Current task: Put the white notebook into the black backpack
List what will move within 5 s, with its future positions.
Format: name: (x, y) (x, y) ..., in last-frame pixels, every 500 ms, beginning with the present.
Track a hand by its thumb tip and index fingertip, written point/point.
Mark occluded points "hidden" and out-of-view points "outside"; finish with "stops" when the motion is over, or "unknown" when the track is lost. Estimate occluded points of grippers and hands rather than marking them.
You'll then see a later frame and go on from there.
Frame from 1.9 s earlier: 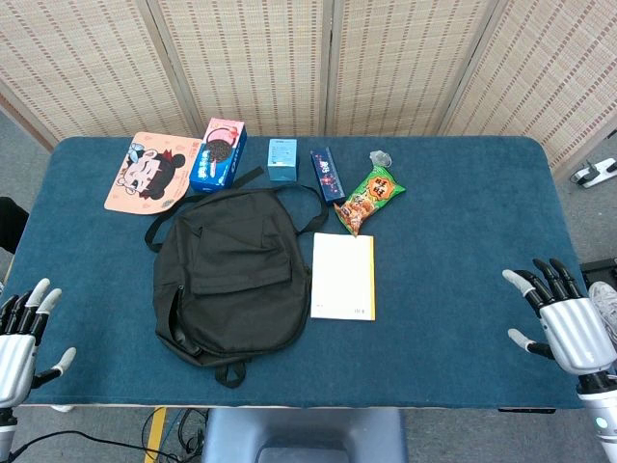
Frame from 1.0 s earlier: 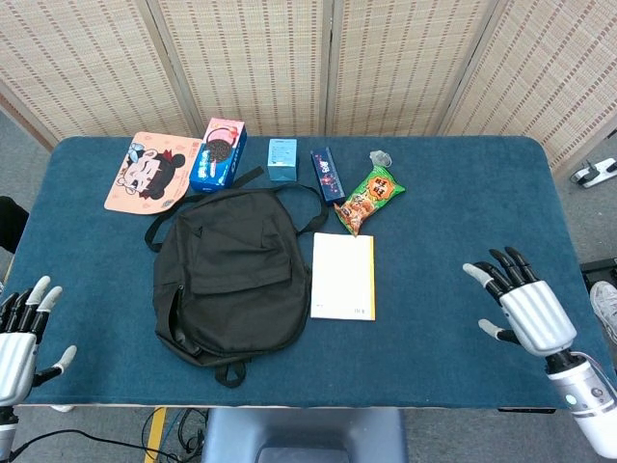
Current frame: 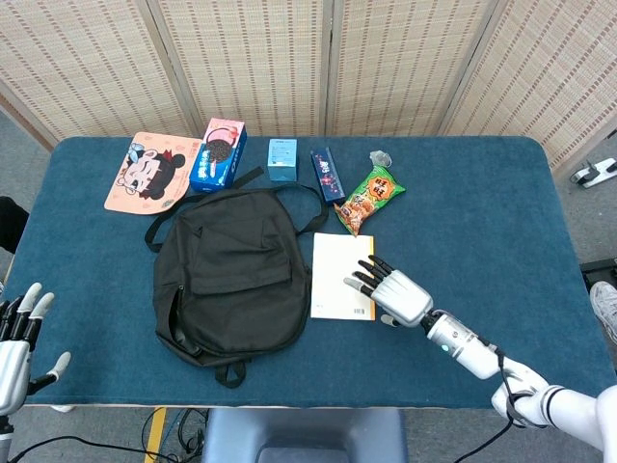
white notebook: (343, 277) (342, 276) (341, 275) (340, 272) (331, 259) (326, 253) (325, 251) (327, 251) (345, 254) (371, 249) (398, 230)
left robot hand: (68, 354)/(52, 294) (67, 355)/(50, 295) (68, 355)/(52, 296) (65, 357)/(49, 298) (66, 357)/(51, 297) (69, 356)/(53, 296) (69, 356)/(53, 296) (68, 353)/(51, 293) (84, 341)/(75, 281) (125, 329)/(134, 271) (172, 335)/(195, 284)
right robot hand: (382, 318)/(344, 280) (373, 317)/(335, 281) (371, 317)/(334, 281) (362, 313)/(331, 285) (348, 301)/(326, 283) (340, 293)/(318, 274) (336, 290)/(320, 269) (339, 288)/(326, 266) (356, 279)/(346, 261) (388, 268)/(379, 250) (418, 257)/(411, 237)

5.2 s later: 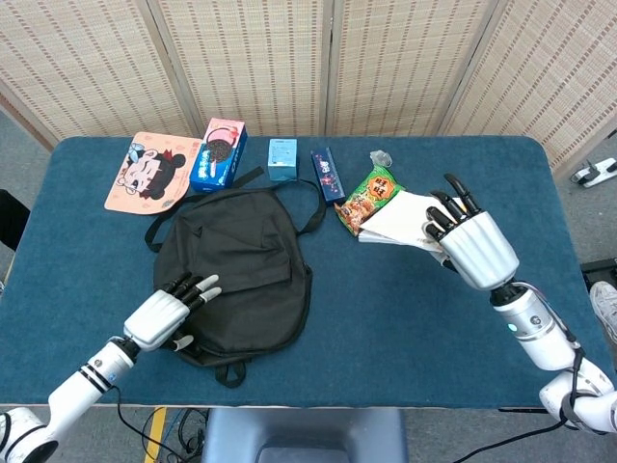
white notebook: (409, 222) (414, 226) (415, 227) (414, 225) (401, 231) (341, 270) (280, 306) (243, 321) (233, 318) (238, 305) (240, 293)
left robot hand: (191, 338)/(220, 289) (203, 350)/(232, 304) (214, 336)/(238, 290) (213, 320)/(220, 303) (210, 296)/(212, 285) (202, 256)/(201, 245) (205, 234)/(202, 221) (206, 226)/(201, 213) (201, 226)/(197, 214) (196, 228)/(192, 215) (192, 228)/(187, 216)
right robot hand: (430, 253)/(424, 231) (434, 256)/(428, 234) (437, 256)/(431, 234) (436, 254)/(432, 233) (425, 263)/(420, 242) (378, 305)/(367, 285) (317, 336)/(300, 317) (267, 342)/(249, 328) (248, 337)/(232, 324) (257, 322)/(242, 308) (263, 310)/(248, 294)

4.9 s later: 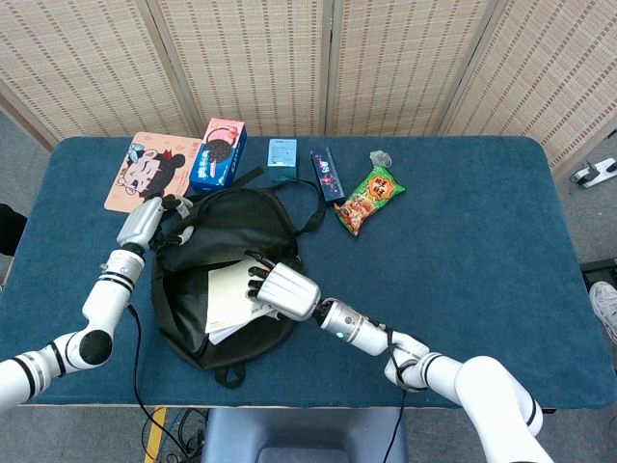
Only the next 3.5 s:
left robot hand: (192, 228)/(187, 216) (193, 229)/(189, 217) (193, 232)/(189, 221) (190, 239)/(186, 228) (190, 260)/(193, 245) (184, 280)/(191, 249) (124, 281)/(123, 247) (77, 321)/(71, 285)
right robot hand: (263, 312)/(248, 295) (262, 305)/(249, 287) (254, 306)/(238, 287) (274, 310)/(229, 273) (335, 309)/(290, 268) (397, 302)/(360, 252) (464, 287)/(455, 256) (519, 313)/(517, 282)

